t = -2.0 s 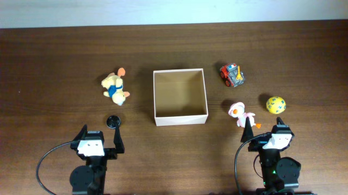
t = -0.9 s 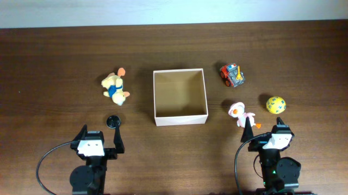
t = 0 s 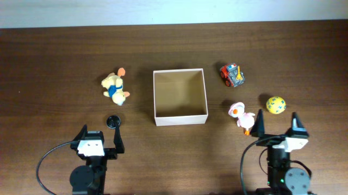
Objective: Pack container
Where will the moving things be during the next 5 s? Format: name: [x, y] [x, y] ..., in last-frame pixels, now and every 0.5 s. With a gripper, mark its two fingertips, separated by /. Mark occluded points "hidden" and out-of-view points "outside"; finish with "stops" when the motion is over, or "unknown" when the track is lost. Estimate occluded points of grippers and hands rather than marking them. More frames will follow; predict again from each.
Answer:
robot's left gripper: [87, 125]/[117, 124] [87, 125]/[117, 124] [87, 125]/[117, 124] [87, 125]/[117, 124] [87, 125]/[117, 124] [87, 125]/[117, 124] [87, 125]/[117, 124] [87, 125]/[117, 124] [66, 107]/[102, 105] [78, 56]/[109, 56] [100, 75]/[122, 75]
robot's right gripper: [260, 109]/[292, 112] [270, 64]/[306, 67] [251, 40]/[282, 40] [235, 59]/[261, 56] [232, 68]/[255, 61] [228, 75]/[249, 66] stops

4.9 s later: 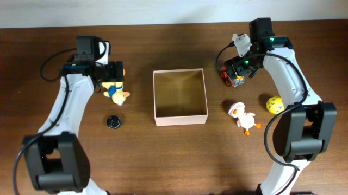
yellow plush duck with blue scarf: [115, 87] [115, 89] [133, 89] [154, 88] [175, 88] [172, 88] [170, 88] [167, 89] [167, 92] stops
robot's left gripper: [98, 71]/[121, 71] [109, 91]/[124, 90] [113, 75]/[114, 75] [154, 60]/[157, 60] [175, 87]/[178, 87] [166, 86]/[169, 86] [164, 87]/[167, 87] [162, 84]/[172, 85] [156, 86]/[174, 87] [165, 77]/[169, 77] [179, 80]/[179, 80]

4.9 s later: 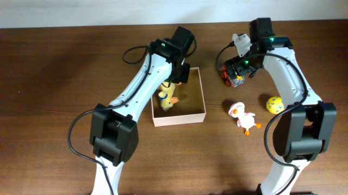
yellow plush duck with blue scarf: [167, 94] [167, 94] [167, 94] [165, 94] [159, 94] stops
robot's left gripper: [178, 77]/[178, 77] [181, 84]/[181, 84] [183, 87]/[183, 87] [174, 88]/[174, 88] [165, 89]/[165, 89] [167, 88]/[171, 89] [171, 73]/[177, 75] [106, 71]/[126, 66] [106, 90]/[125, 86] [104, 107]/[123, 103] [109, 122]/[127, 119]

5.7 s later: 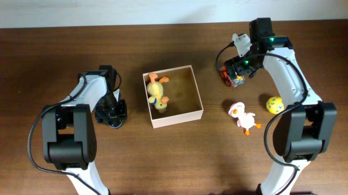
small black round cap: [115, 122] [115, 120] [123, 106] [141, 96] hidden [159, 108] [159, 109] [163, 112] [165, 115] stops
robot's left gripper: [111, 124]/[125, 122] [112, 123]/[125, 122] [109, 99]/[122, 98] [146, 95]/[159, 97] [157, 98]/[170, 103] [157, 102]/[169, 109] [157, 102]/[168, 109] [155, 102]/[169, 111] [160, 78]/[174, 86] [99, 62]/[121, 56] [87, 65]/[114, 54]

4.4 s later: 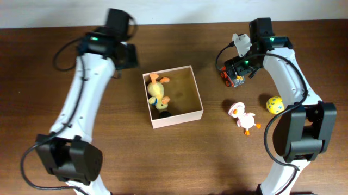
red and grey toy truck: [232, 75] [232, 75] [232, 75] [232, 75] [232, 75] [232, 75] [234, 65] [219, 58] [195, 63] [182, 75] [179, 80]
robot's left gripper: [112, 62]/[130, 58] [87, 65]/[114, 54] stops
robot's right gripper: [228, 73]/[249, 64] [227, 67]/[249, 58] [226, 79]/[246, 70] [226, 79]/[241, 72] [224, 81]/[241, 74] [226, 81]/[238, 76] [228, 76]/[239, 71] [221, 53]/[231, 46] [191, 75]/[194, 63] [187, 79]/[186, 66] [180, 85]/[178, 73]

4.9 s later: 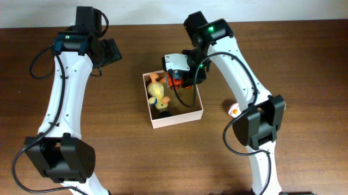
red and grey toy truck: [179, 80] [177, 82] [176, 83] [177, 86] [179, 89] [179, 89] [178, 90] [177, 91] [177, 91] [177, 89] [178, 86]
robot's right gripper: [182, 86]/[180, 73] [179, 87]/[176, 76] [178, 91]/[176, 79] [178, 92]/[175, 75] [174, 75]/[175, 68] [182, 91]/[182, 91] [176, 102]/[176, 102] [174, 100]/[174, 100] [175, 98]/[175, 98] [175, 94]/[175, 94] [175, 90]/[175, 90]

